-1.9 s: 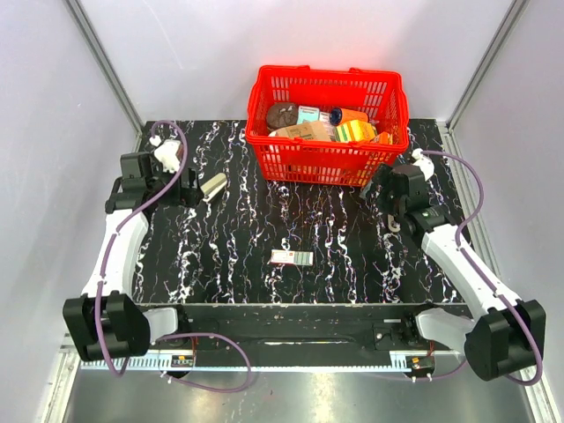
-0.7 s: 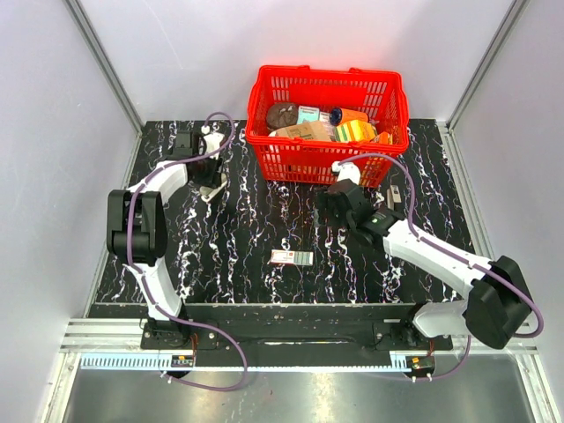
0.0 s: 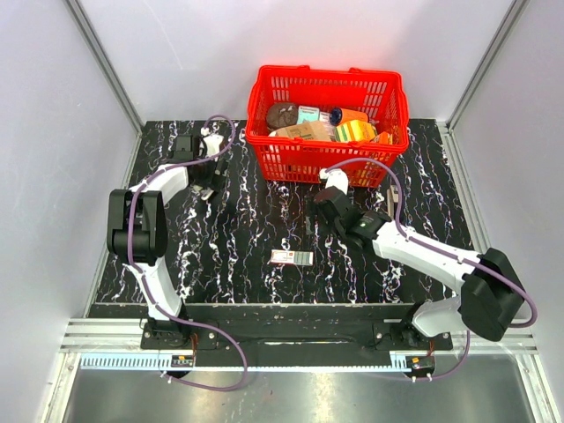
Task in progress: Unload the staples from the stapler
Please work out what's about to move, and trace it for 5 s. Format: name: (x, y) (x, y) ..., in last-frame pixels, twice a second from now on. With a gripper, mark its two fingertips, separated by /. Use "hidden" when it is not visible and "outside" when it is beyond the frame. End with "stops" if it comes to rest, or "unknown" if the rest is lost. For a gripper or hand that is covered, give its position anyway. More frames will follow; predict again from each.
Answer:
small olive-white stapler: (207, 188) (207, 188) (207, 188) (208, 197) (209, 221) (231, 241) (244, 249) (217, 235) (216, 235) (216, 236) (220, 239)
left gripper: (215, 190)/(222, 171) (217, 191)/(206, 182) (215, 191)/(202, 187) (215, 203)/(205, 197) (209, 230)/(213, 220) (229, 251)/(239, 238) (244, 258)/(252, 244) (212, 239)/(223, 220) (194, 245)/(202, 223) (198, 248)/(207, 227) (211, 260)/(224, 241)
right gripper: (308, 233)/(308, 203) (307, 234)/(306, 204) (305, 234)/(305, 204) (304, 235)/(304, 206) (302, 238)/(303, 209) (301, 241)/(303, 211) (303, 241)/(306, 211) (280, 230)/(279, 202) (228, 234)/(221, 213) (225, 235)/(218, 216) (235, 245)/(233, 223)

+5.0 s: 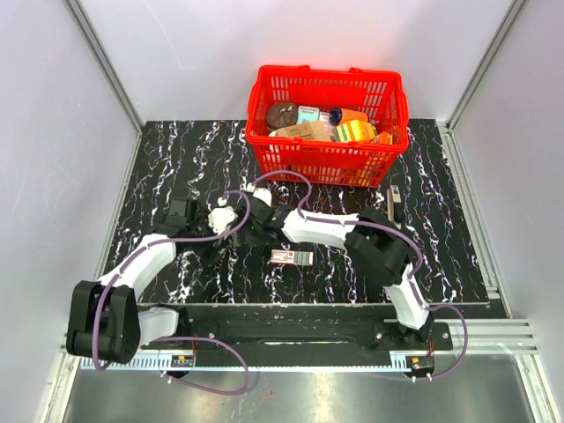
left gripper: (211, 261)/(226, 241) (204, 258)/(219, 238) (188, 253)/(201, 231) (181, 252)/(194, 230) (185, 254)/(197, 232) (195, 255)/(207, 234) (205, 256)/(217, 235) (208, 258)/(220, 238) (207, 260)/(219, 240) (207, 246)/(215, 224) (209, 241)/(216, 221)
right gripper: (236, 246)/(234, 224) (239, 247)/(236, 225) (229, 250)/(224, 229) (223, 251)/(218, 231) (222, 252)/(217, 232) (221, 252)/(216, 233) (225, 251)/(218, 233) (226, 251)/(219, 233) (224, 251)/(217, 233) (222, 247)/(213, 233) (220, 246)/(212, 232)

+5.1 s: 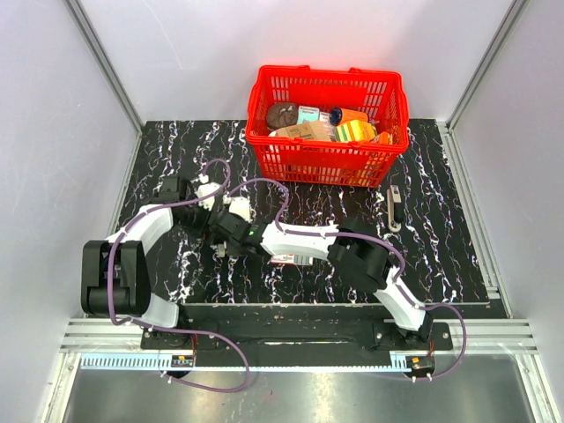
small olive-white stapler: (220, 241) (219, 238) (222, 218) (221, 217) (219, 213) (216, 216) (218, 217) (200, 218) (194, 211) (194, 211) (193, 215)
left gripper: (209, 241)/(217, 220) (209, 240)/(217, 219) (220, 233)/(218, 216) (221, 234)/(219, 221) (214, 233)/(210, 222) (200, 231)/(196, 222) (187, 234)/(183, 225) (197, 237)/(195, 221) (192, 230)/(191, 216) stops
right gripper: (220, 246)/(211, 232) (220, 244)/(212, 230) (228, 230)/(222, 214) (227, 229)/(222, 213) (227, 226)/(221, 211) (227, 229)/(222, 215) (221, 231)/(216, 217) (200, 230)/(197, 217) (193, 225)/(192, 211) (193, 224)/(192, 211) (198, 227)/(195, 214)

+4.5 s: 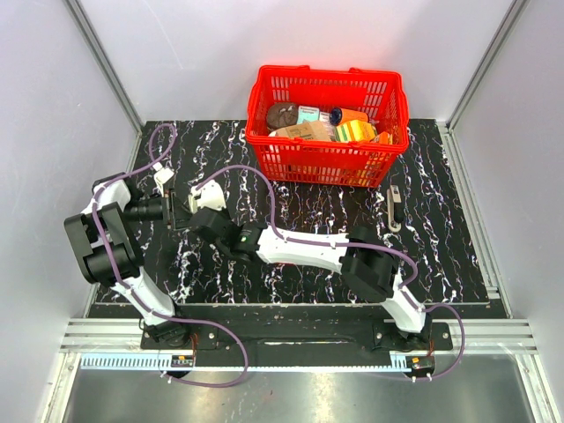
small olive-white stapler: (194, 211) (193, 216) (193, 221) (189, 226) (185, 230) (191, 224) (193, 222) (195, 221) stops
left gripper: (192, 226)/(191, 214) (192, 227)/(190, 217) (192, 229)/(189, 221) (186, 235)/(185, 226) (180, 240)/(182, 229) (190, 231)/(189, 222) (191, 234)/(195, 222) (192, 237)/(200, 221) (192, 237)/(204, 218) (188, 220)/(199, 195) (184, 220)/(194, 191)
right gripper: (193, 224)/(192, 211) (198, 227)/(196, 214) (202, 230)/(199, 217) (198, 236)/(195, 222) (193, 240)/(191, 226) (202, 233)/(201, 218) (252, 222)/(255, 204) (303, 212)/(310, 190) (349, 203)/(361, 182) (377, 208)/(395, 210) (383, 208)/(403, 214)

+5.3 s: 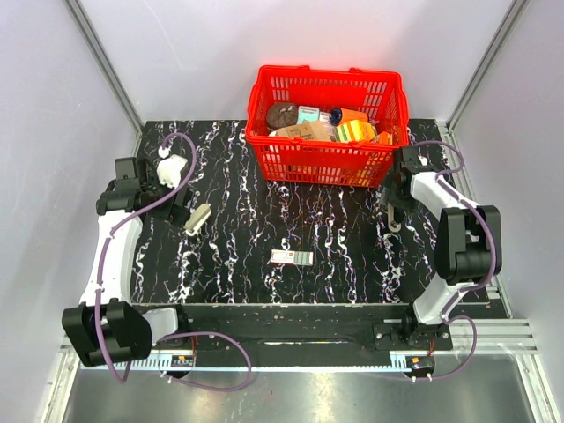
long black-beige stapler: (395, 208) (394, 208) (391, 220) (342, 225) (283, 212) (235, 199) (230, 198) (232, 201) (236, 200) (238, 200) (250, 204)
left gripper: (182, 226)/(192, 196) (180, 228)/(187, 198) (176, 225)/(180, 196) (177, 220)/(173, 194) (194, 227)/(188, 204) (213, 236)/(207, 213) (221, 232)/(213, 213) (225, 229)/(218, 212) (224, 223)/(219, 212) (222, 219)/(219, 210) (232, 216)/(232, 206)
right gripper: (384, 205)/(404, 211) (386, 208)/(401, 211) (386, 220)/(399, 224) (343, 229)/(345, 217) (286, 220)/(285, 204) (238, 209)/(239, 194) (230, 210)/(232, 196) (231, 215)/(234, 201) (232, 219)/(236, 204) (238, 222)/(244, 207) (257, 227)/(260, 211)

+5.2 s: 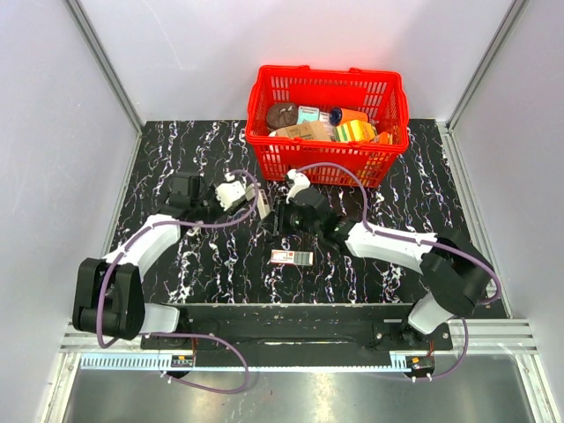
long black-beige stapler: (258, 207) (263, 222) (265, 219) (262, 203) (262, 206) (254, 204) stops
left gripper: (239, 214)/(240, 204) (246, 231)/(247, 217) (248, 228)/(249, 215) (246, 223)/(244, 210) (230, 227)/(222, 209) (203, 226)/(196, 206) (202, 235)/(195, 213) (207, 245)/(209, 224) (219, 252)/(233, 233) (219, 251)/(239, 234) (219, 249)/(241, 234)
right gripper: (267, 229)/(269, 214) (275, 241)/(275, 225) (276, 237)/(276, 221) (267, 219)/(268, 203) (266, 213)/(265, 198) (255, 210)/(249, 195) (251, 210)/(241, 189) (256, 212)/(247, 190) (271, 219)/(266, 196) (281, 221)/(277, 198) (285, 221)/(281, 198)

